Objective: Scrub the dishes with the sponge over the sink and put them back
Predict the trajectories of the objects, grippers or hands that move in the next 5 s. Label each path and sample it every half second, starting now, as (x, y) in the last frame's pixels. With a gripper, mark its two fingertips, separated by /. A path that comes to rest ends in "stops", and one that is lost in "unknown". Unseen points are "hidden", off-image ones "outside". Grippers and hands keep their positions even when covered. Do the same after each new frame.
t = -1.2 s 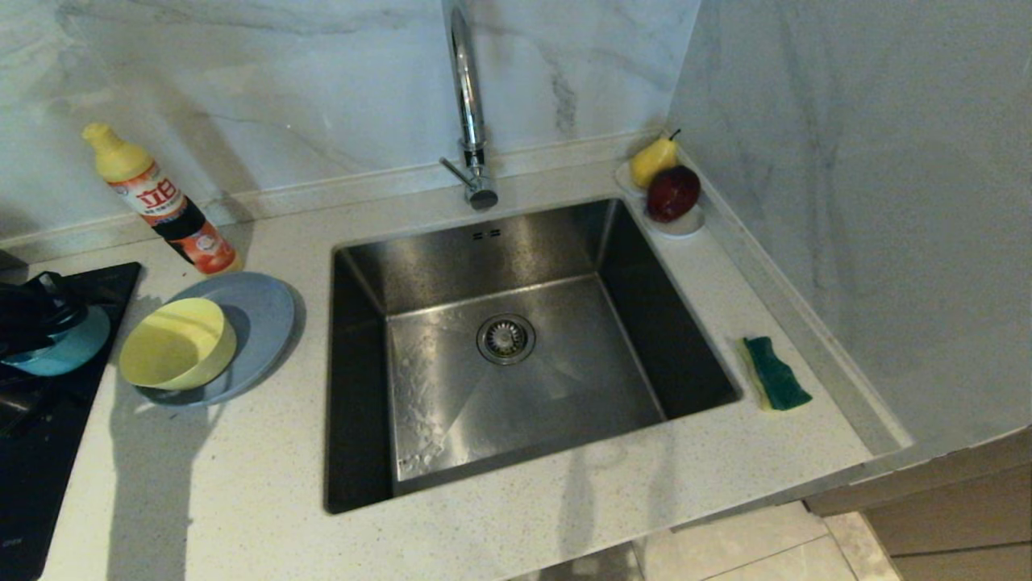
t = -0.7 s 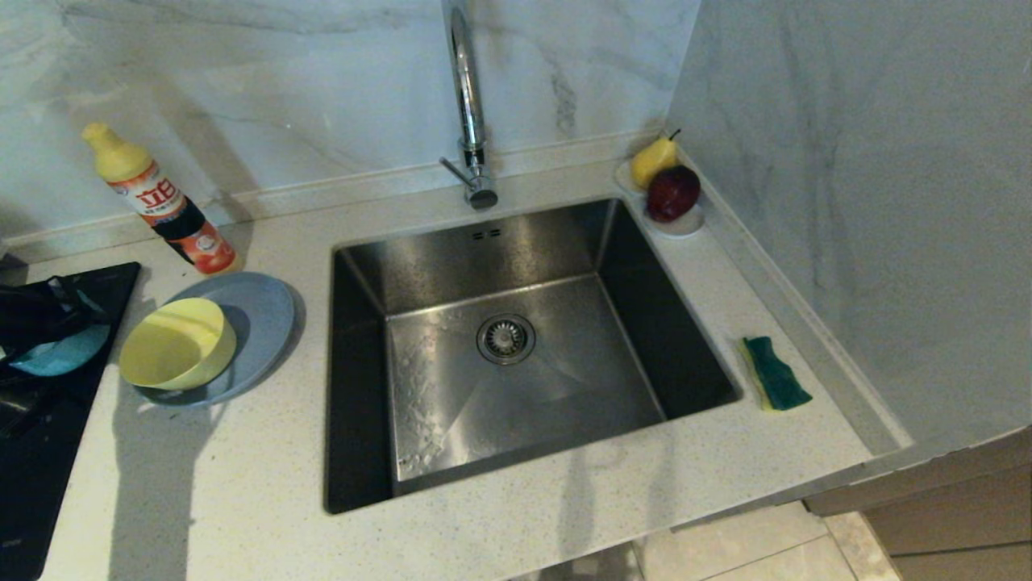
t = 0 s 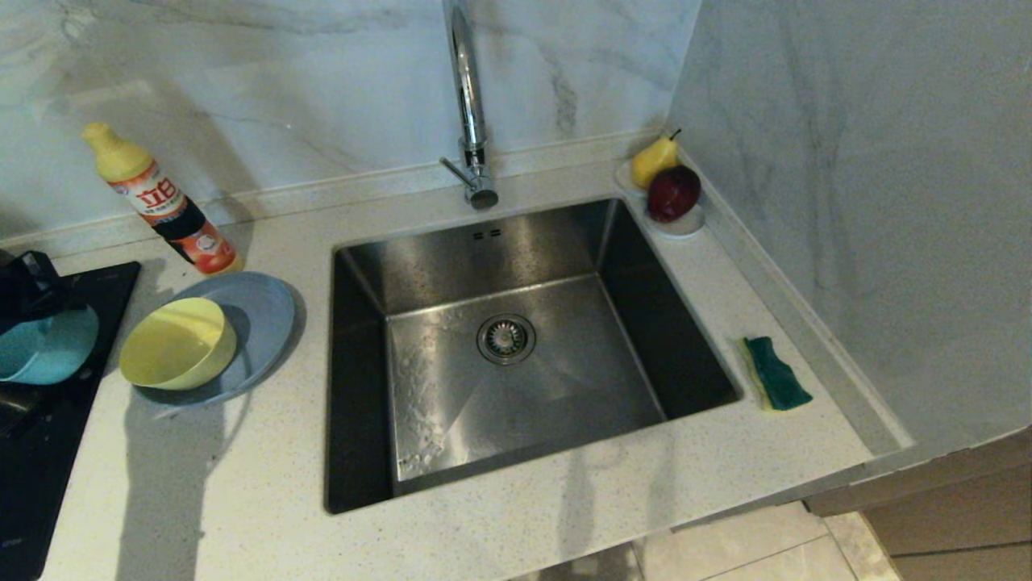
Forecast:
teal bowl: (44, 344) (81, 293) (131, 307) (142, 314) (154, 322) (155, 330) (148, 337) (151, 340) (160, 338) stops
robot's left gripper: (76, 306)/(77, 306) (118, 252)/(120, 251) (170, 273)/(172, 272) (201, 286)/(202, 286) (204, 285)/(205, 285) (197, 301)/(198, 301) (188, 308)/(190, 307) (191, 306)/(192, 306) (185, 313)/(198, 309) (154, 283)/(210, 263) (180, 222)/(181, 221)

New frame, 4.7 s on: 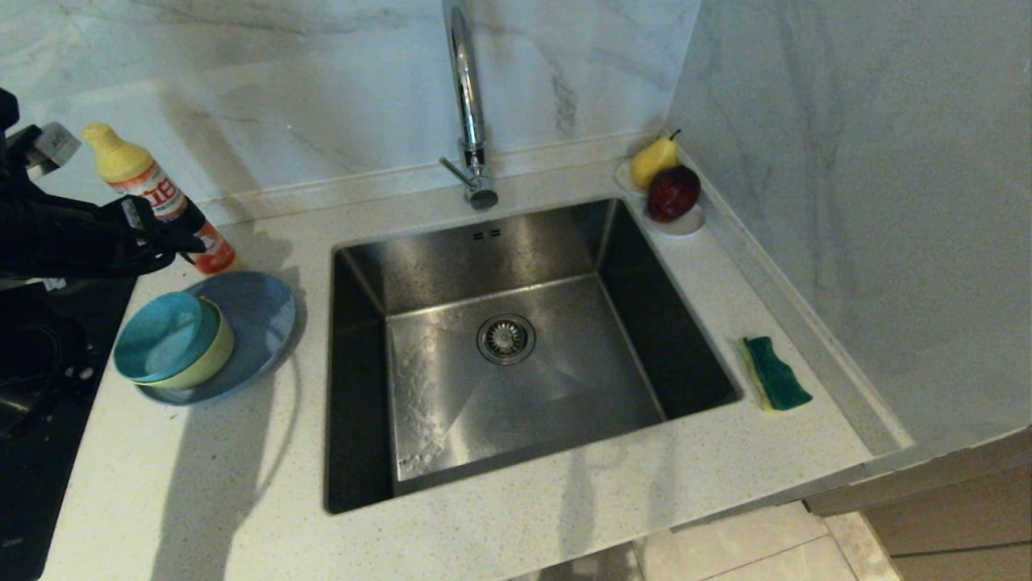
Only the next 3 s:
robot's left gripper: (154, 262)/(198, 245) (181, 230)/(182, 230) (93, 303)/(94, 303) (5, 505)/(7, 506) outside outside outside

